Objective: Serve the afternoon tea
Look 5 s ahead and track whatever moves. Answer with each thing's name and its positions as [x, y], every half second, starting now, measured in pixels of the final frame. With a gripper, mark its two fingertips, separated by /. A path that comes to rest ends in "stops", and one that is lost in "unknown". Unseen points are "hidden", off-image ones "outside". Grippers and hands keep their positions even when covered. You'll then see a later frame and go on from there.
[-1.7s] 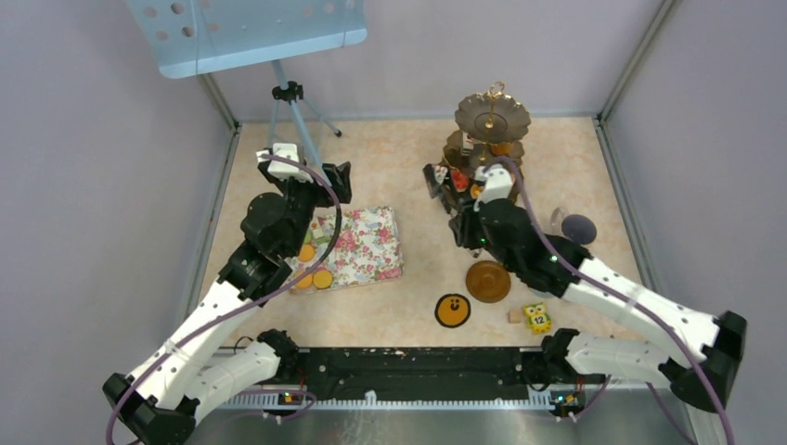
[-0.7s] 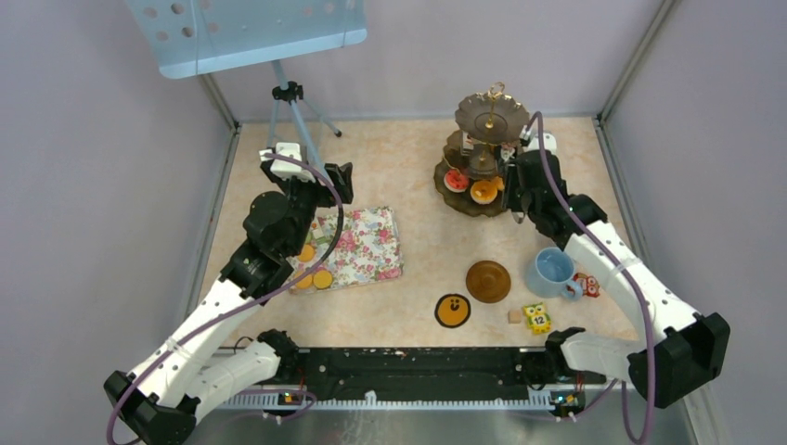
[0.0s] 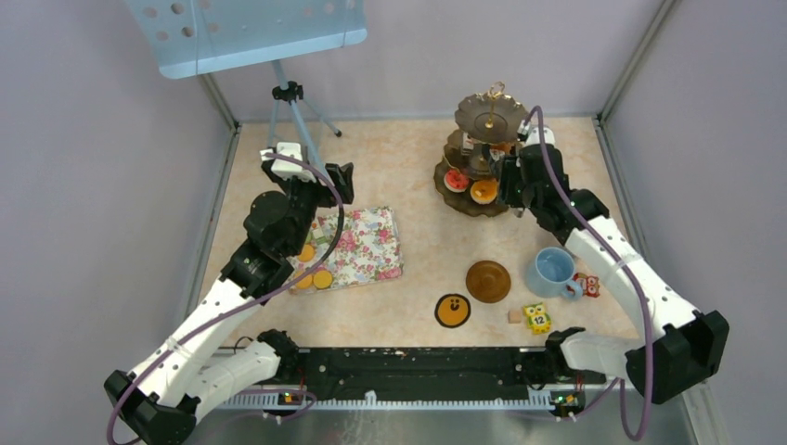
black-tipped tongs: [507, 177] [452, 208] [386, 238] [342, 246] [339, 242] [370, 238] [442, 209] [484, 193] [490, 192] [492, 193] [478, 195]
green layered cake: [320, 229] [320, 229] [320, 229] [320, 229] [321, 228] [353, 215] [426, 176] [470, 157] [478, 162] [481, 167] [481, 171]
robot's right gripper: [501, 188]/[520, 188] [487, 210]/[501, 206] [379, 264]/[391, 256] [349, 264]/[362, 254] [345, 261]/[355, 252] [378, 265]/[386, 259] [451, 230]/[462, 226] [485, 207]/[497, 205] [490, 207]/[501, 205] stops

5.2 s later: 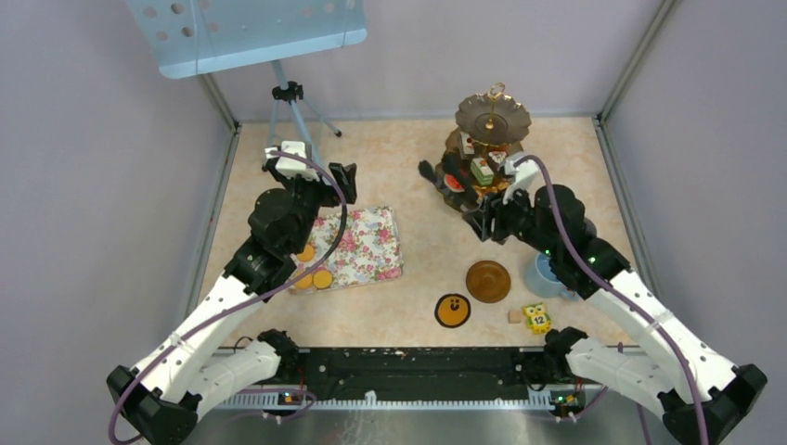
black-tipped tongs: [462, 198] [361, 269] [337, 265] [331, 264] [329, 266] [346, 264] [438, 197] [474, 175] [497, 163] [475, 164] [378, 227]
orange macaron: [305, 252] [305, 252] [305, 252] [304, 251] [303, 249] [322, 245] [416, 159] [454, 140] [479, 137] hidden [494, 138]
robot's left gripper: [314, 162]/[354, 164] [298, 162]/[338, 159] [255, 176]/[292, 155] [253, 178]/[289, 156] [256, 177]/[293, 156] [257, 176]/[295, 156] stops
robot's right gripper: [462, 214]/[477, 207] [373, 282]/[382, 270] [345, 279]/[354, 264] [341, 279]/[350, 264] [344, 278]/[351, 265] [359, 274]/[365, 264] [432, 221]/[444, 214] [512, 174]/[526, 173] [505, 172]/[522, 169] [488, 169]/[502, 164] [375, 247]/[384, 236]

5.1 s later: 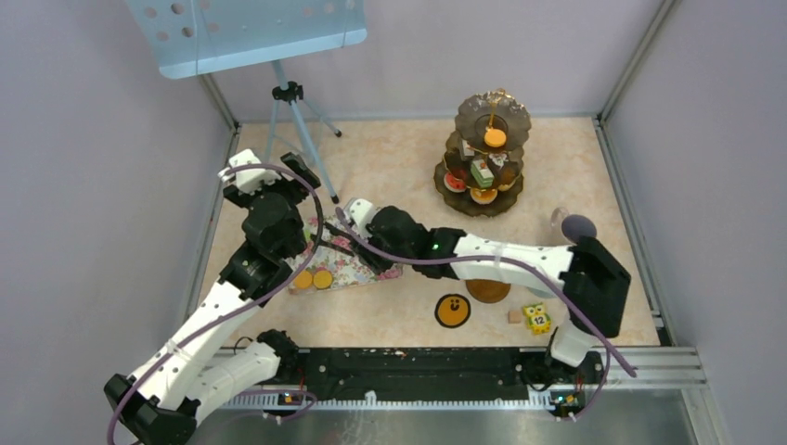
black-tipped tongs: [354, 245] [340, 246] [330, 248] [339, 251] [348, 254] [398, 208] [461, 140] [478, 149] [471, 154] [396, 194] [369, 231]
orange macaron: [494, 138] [494, 138] [494, 138] [494, 138] [494, 138] [494, 138] hidden hidden hidden [482, 139] [479, 140]
green macaron: [304, 236] [303, 235] [304, 235] [314, 237] [323, 240] [374, 177] [451, 106] [469, 117] [464, 124] stops
robot's right gripper: [361, 258]/[369, 246] [347, 265]/[355, 252] [332, 259]/[340, 247] [334, 261]/[342, 248] [352, 263]/[359, 253] [414, 215]/[425, 207] [465, 152]/[479, 148] [477, 160]/[491, 158] [481, 157]/[499, 153] [401, 210]/[413, 199] [377, 249]/[385, 236]

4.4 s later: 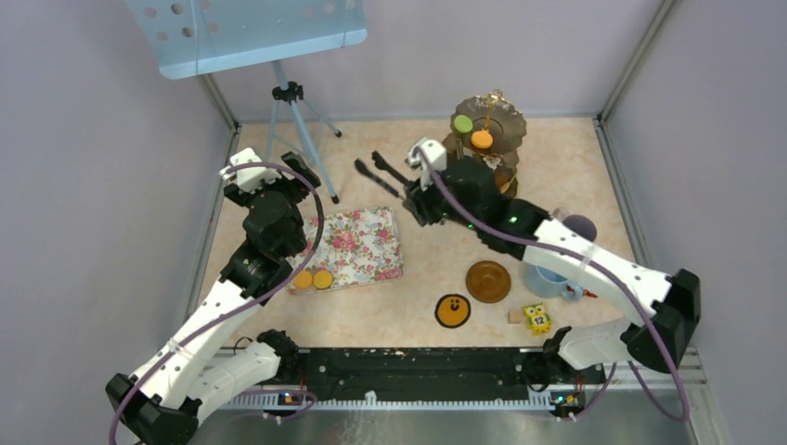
black-tipped tongs: [400, 189] [372, 226] [345, 263] [330, 280] [332, 276] [386, 237] [476, 167] [509, 167] [474, 177] [440, 187] [387, 225]
orange macaron: [303, 279] [303, 279] [303, 279] [304, 277] [306, 271] [359, 212] [457, 122] [514, 123] [508, 127] [502, 130] [499, 132]
robot's right gripper: [405, 202]/[416, 191] [385, 239]/[393, 227] [346, 288]/[351, 272] [340, 288]/[344, 272] [348, 284]/[352, 271] [380, 248]/[387, 238] [494, 170]/[509, 166] [511, 176]/[525, 174] [508, 174]/[530, 170] [483, 178]/[502, 167] [384, 264]/[394, 249]

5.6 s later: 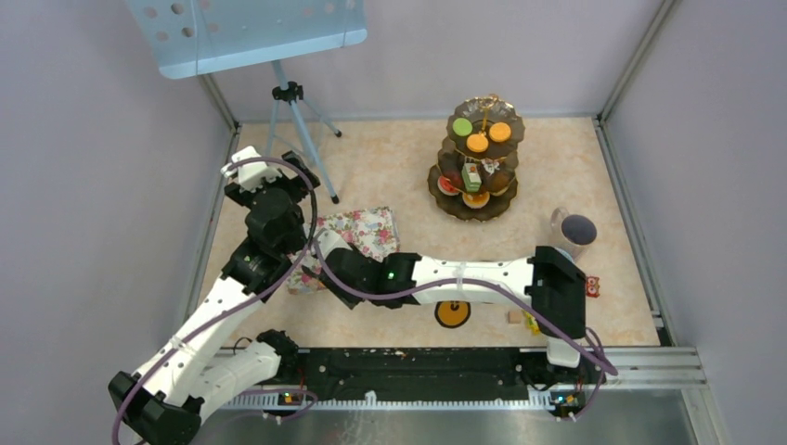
black-tipped tongs: [332, 274] [336, 283] [338, 282] [357, 269] [418, 196] [483, 142] [516, 160] [518, 149] [507, 141] [514, 137] [515, 144]
yellow macaron: hidden hidden hidden hidden [403, 158] [477, 99] [509, 121] [507, 114] [495, 109] stops
robot's right gripper: [344, 290]/[356, 275] [352, 304]/[362, 289] [355, 303]/[364, 292] [372, 289]/[381, 280] [429, 202]/[441, 196] [485, 156]/[499, 154] [527, 170]/[542, 169] [512, 157]/[525, 155] [503, 148]/[516, 145] [505, 146]/[524, 142] [546, 150]/[563, 150]

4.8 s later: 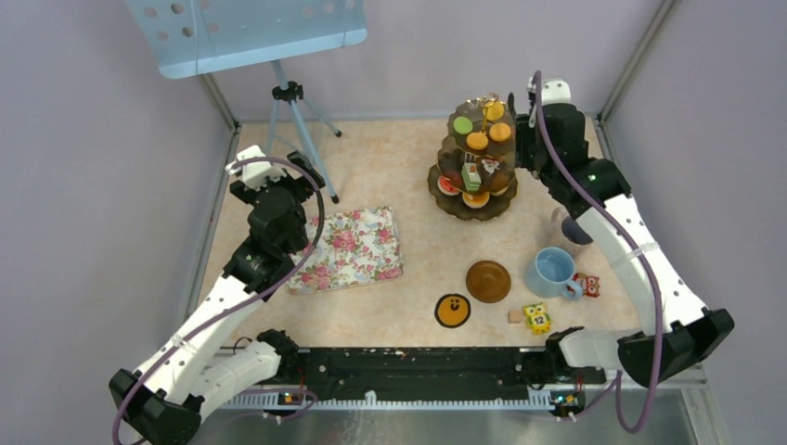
black-tipped tongs: [525, 135] [503, 155] [430, 213] [370, 260] stops
orange coaster with black rim: [453, 310] [453, 310] [453, 310] [453, 310] [453, 310] [453, 310] [450, 307] [441, 296] hidden hidden hidden
robot's right gripper: [523, 145]/[541, 144] [520, 168]/[533, 164] [393, 253]/[401, 244] [375, 276]/[385, 263] [381, 281]/[401, 259] [431, 312]/[460, 299] [444, 330]/[474, 321] [434, 286]/[457, 283] [428, 272]/[455, 265] [433, 313]/[462, 304] [427, 286]/[451, 281]

